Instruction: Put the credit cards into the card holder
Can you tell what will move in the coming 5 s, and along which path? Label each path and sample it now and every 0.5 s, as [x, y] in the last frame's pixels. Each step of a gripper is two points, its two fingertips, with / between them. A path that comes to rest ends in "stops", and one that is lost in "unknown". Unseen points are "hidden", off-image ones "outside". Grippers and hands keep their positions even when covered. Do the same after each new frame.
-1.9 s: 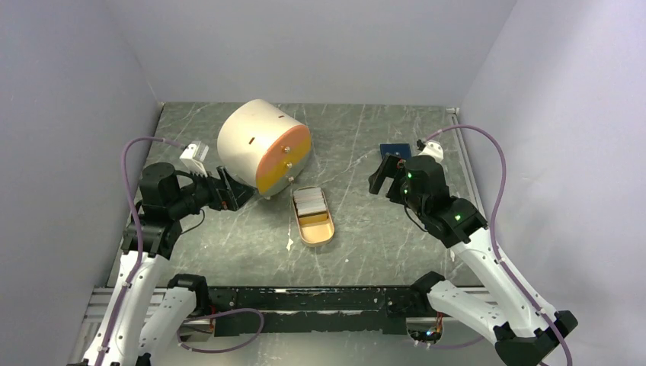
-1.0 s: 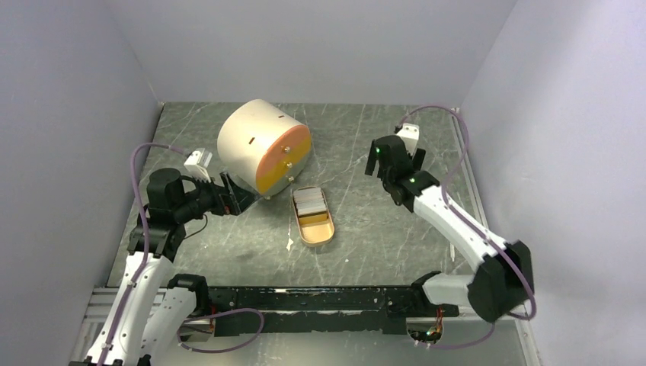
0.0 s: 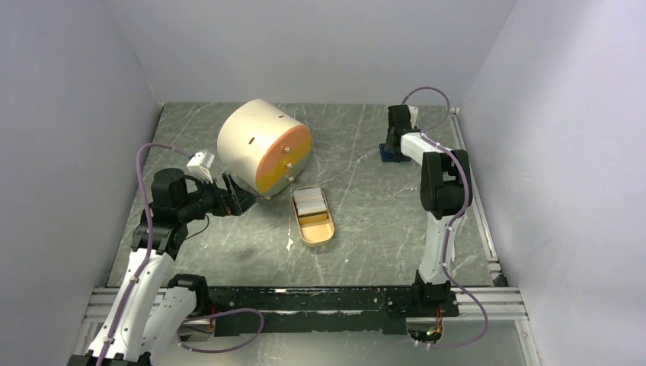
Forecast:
blue card holder: [396, 153] [393, 156] [394, 164] [363, 196] [352, 229] [326, 236] [305, 235] [294, 231] [292, 229] [296, 232] [296, 245]
robot's left gripper: [238, 196]/[258, 196] [237, 195]/[256, 195] [237, 195]/[256, 195] [250, 200]/[259, 199] [267, 204]/[274, 203] [277, 229]/[282, 222] [281, 231]/[279, 221] [283, 230]/[277, 219] [283, 229]/[278, 221] [282, 225]/[282, 225] [280, 234]/[280, 234]
robot's right gripper: [394, 150]/[404, 152] [392, 157]/[400, 159] [393, 165]/[393, 165] [368, 173]/[368, 173] [350, 204]/[350, 204] [323, 218]/[323, 218] [297, 203]/[297, 203] [287, 201]/[287, 201] [285, 197]/[285, 197] [312, 214]/[313, 213] [329, 239]/[342, 239]

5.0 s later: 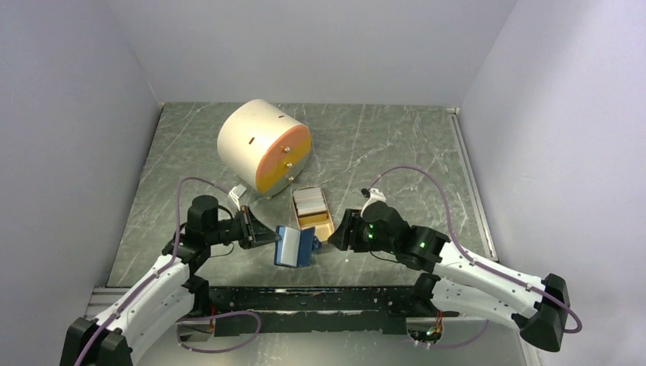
blue card holder: [296, 247] [294, 259] [293, 263] [293, 264] [293, 264] [294, 263] [295, 265] [297, 267] [300, 266] [302, 266] [306, 269]
robot's left gripper: [280, 237]/[280, 237] [279, 249]/[280, 249] [280, 251]/[280, 251] [278, 255]/[281, 252] [279, 256]/[281, 254] [280, 254]/[280, 254] [281, 256]/[281, 256] [282, 256]/[282, 256] [280, 256]/[285, 252] stops
robot's right gripper: [329, 239]/[343, 240] [312, 242]/[327, 245] [277, 261]/[291, 260] [287, 268]/[300, 266] [286, 268]/[300, 267] [280, 264]/[295, 263] [282, 263]/[297, 262] [297, 264]/[312, 263] [312, 265]/[322, 265] [309, 263]/[324, 263] [303, 264]/[320, 262]

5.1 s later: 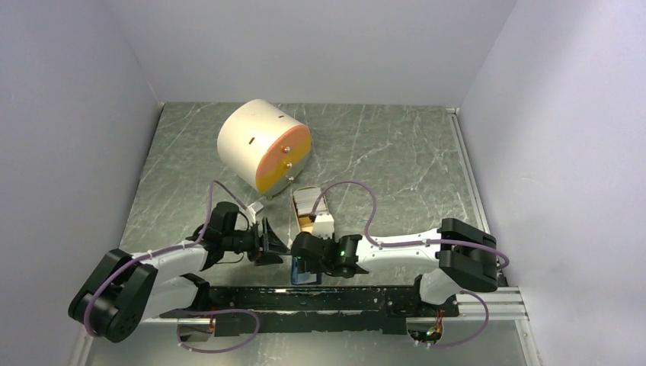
blue card holder: [307, 270] [301, 269] stops
robot's right gripper: [298, 263]/[316, 261] [292, 262]/[311, 260] [288, 260]/[304, 258] [313, 265]/[324, 265] [307, 254]/[321, 249] [314, 214]/[331, 199] [313, 221]/[322, 201] [307, 220]/[311, 200] [309, 216]/[313, 197] stops

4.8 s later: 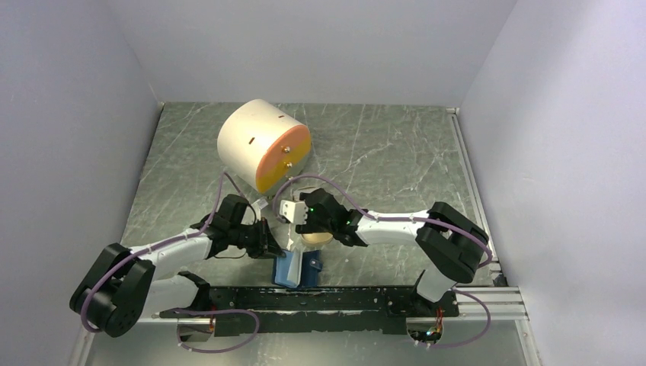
gold credit card: hidden hidden hidden hidden [299, 223] [294, 243] [300, 252] [306, 256] [308, 259] [315, 264] [316, 269]
robot's right gripper: [312, 216]/[315, 198] [313, 213]/[316, 195] [315, 209]/[318, 197] [318, 208]/[318, 208] [306, 214]/[306, 214] [295, 246]/[295, 246] [304, 251]/[304, 251] [308, 254]/[308, 254] [311, 258]/[311, 258] [321, 263]/[321, 263] [323, 270]/[323, 270]

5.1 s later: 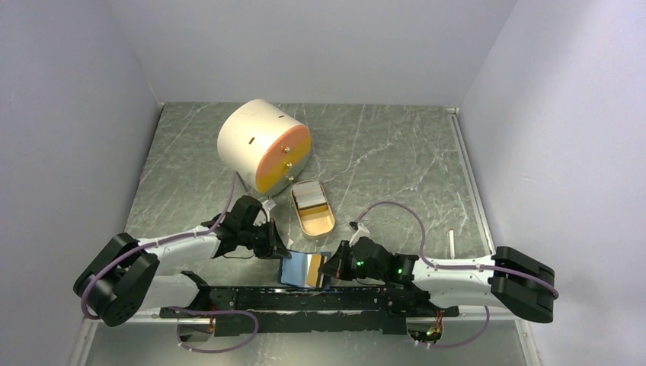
gold credit card: [316, 270] [314, 269] [312, 270] [311, 272] [310, 273] [309, 273] [308, 274] [309, 272] [308, 273] [306, 274] [302, 273]
robot's right gripper: [320, 269]/[320, 269] [318, 267]/[318, 267] [317, 269]/[317, 269] [314, 270]/[314, 270] [312, 275]/[312, 275] [308, 273]/[313, 274] [312, 271]/[312, 271] [312, 268]/[312, 268] [311, 268]/[319, 271] [309, 272]/[313, 273] [305, 270]/[311, 271]

